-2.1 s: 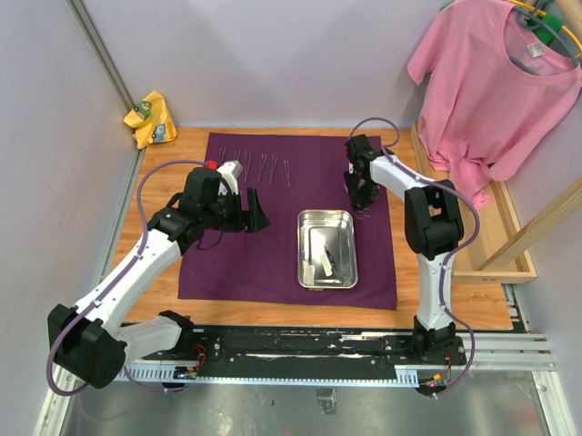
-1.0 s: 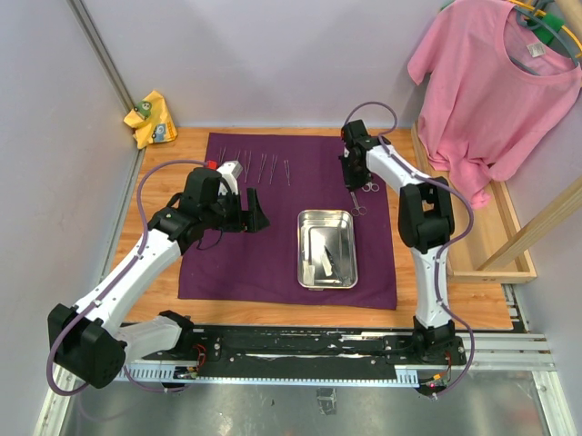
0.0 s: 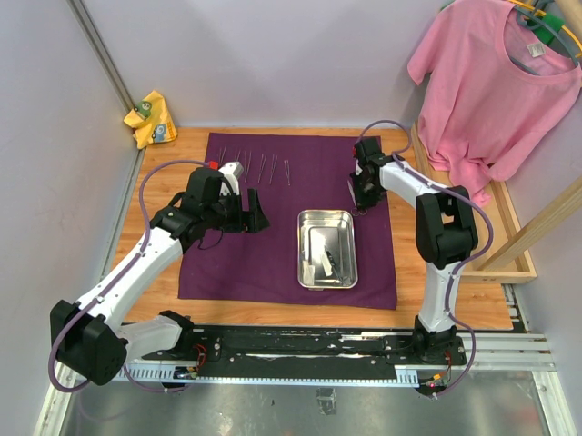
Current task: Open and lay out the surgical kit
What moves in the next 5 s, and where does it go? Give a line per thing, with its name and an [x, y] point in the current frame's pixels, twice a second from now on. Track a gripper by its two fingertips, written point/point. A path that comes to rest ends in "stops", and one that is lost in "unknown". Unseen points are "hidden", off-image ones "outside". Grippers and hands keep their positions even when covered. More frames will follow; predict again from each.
small steel scissors: [354, 198] [354, 197] [352, 191] [349, 183] [346, 178] stops
robot's right gripper: [359, 209]/[362, 209] [358, 211]/[361, 211] [354, 204]/[357, 204] [349, 195]/[352, 195] [345, 189]/[348, 189] [345, 187]/[347, 188] [343, 185]/[348, 187] [351, 170]/[360, 172] [328, 253]/[344, 248] [327, 276]/[346, 271] [330, 278]/[345, 275]

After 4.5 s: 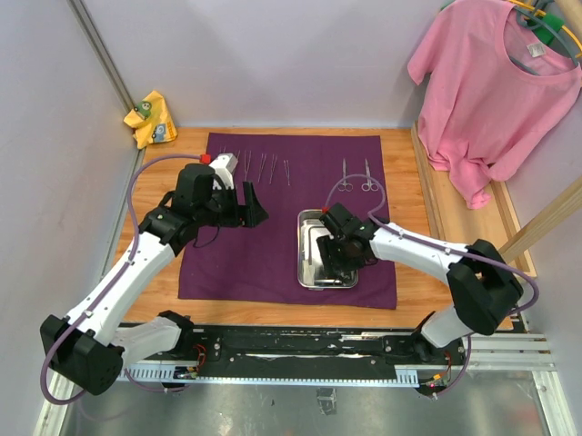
large steel scissors: [333, 264] [328, 267] [324, 268] [318, 259] [318, 259] [318, 258] [318, 257] [319, 255] [321, 252] stops
robot's right gripper: [327, 275]/[346, 270] [329, 279]/[346, 275] [335, 277]/[339, 276] [331, 260]/[331, 260] [319, 252]/[326, 250] [305, 250]/[312, 246] [303, 245]/[306, 243] [305, 242]/[305, 242] [306, 226]/[306, 226] [316, 217]/[318, 216] [306, 230]/[312, 227]

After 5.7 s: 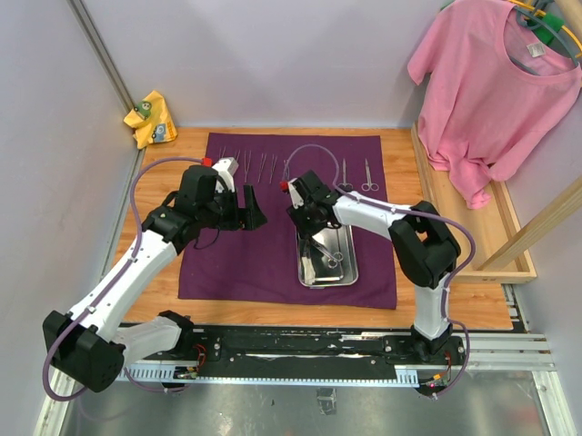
large steel scissors: [325, 252] [324, 253] [323, 243] [323, 228] [324, 236] [324, 258] [324, 258] [324, 258] [325, 254] [327, 249] [322, 239]
robot's right gripper: [301, 237]/[307, 233] [305, 237]/[306, 236] [307, 226]/[307, 226] [313, 194]/[313, 194] [319, 178]/[319, 178] [326, 223]/[341, 217] [323, 263]/[339, 252] [324, 267]/[342, 255] [327, 268]/[340, 261] [335, 263]/[335, 263] [335, 249]/[338, 248]

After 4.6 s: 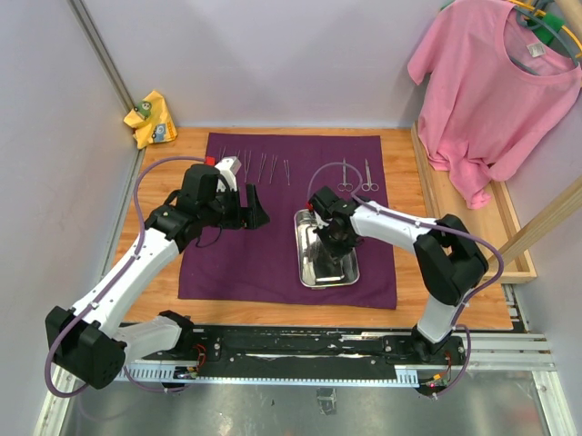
large steel scissors: [327, 248] [321, 236] [317, 230] [317, 230] [317, 230] [317, 230] [316, 232] stops
robot's left gripper: [244, 218]/[269, 218] [247, 219]/[272, 221] [284, 224]/[309, 229] [303, 225]/[331, 230] [309, 220]/[333, 224] [318, 221]/[325, 222] [317, 219]/[322, 220] stops
robot's right gripper: [335, 261]/[336, 261] [334, 244]/[341, 241] [345, 229]/[376, 221] [351, 230]/[374, 225] [352, 235]/[362, 232] [351, 242]/[354, 241] [344, 250]/[347, 250] [339, 252]/[341, 252] [331, 258]/[335, 258] [324, 256]/[330, 256] [316, 257]/[321, 258]

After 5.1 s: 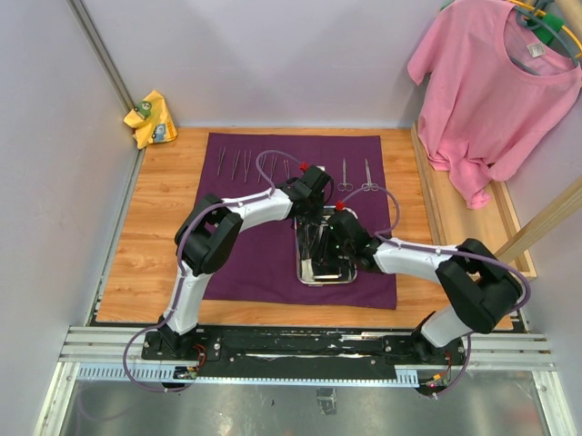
robot's right gripper: [314, 259]/[319, 260] [305, 251]/[315, 253] [306, 246]/[315, 247] [307, 244]/[311, 244] [318, 247]/[319, 247] [328, 245]/[328, 245] [333, 249]/[333, 249] [330, 248]/[330, 248] [310, 248]/[319, 249] [304, 244]/[313, 246] [300, 241]/[308, 244]

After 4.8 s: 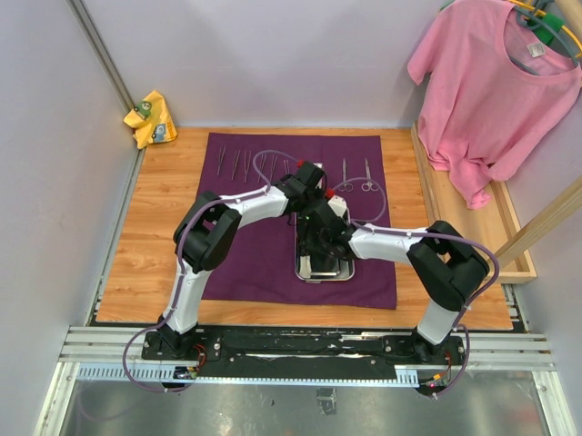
large steel scissors: hidden hidden hidden hidden hidden [316, 240] [321, 240] [328, 238] [335, 234] [331, 236] [316, 254]
robot's left gripper: [321, 218]/[321, 218] [321, 219]/[321, 219] [321, 219]/[321, 219] [321, 218]/[321, 218] [320, 218]/[320, 218] [314, 220]/[321, 220] [309, 223]/[321, 223] [309, 216]/[323, 216] [302, 220]/[315, 220] [310, 215]/[320, 216] [297, 227]/[307, 232]
robot's right gripper: [301, 241]/[309, 244] [299, 241]/[305, 245] [297, 242]/[301, 245] [296, 243]/[301, 245] [296, 245]/[298, 245] [309, 254]/[310, 254] [319, 256]/[320, 256] [328, 261]/[329, 261] [337, 255]/[337, 255] [340, 258]/[340, 258] [332, 279]/[332, 279]

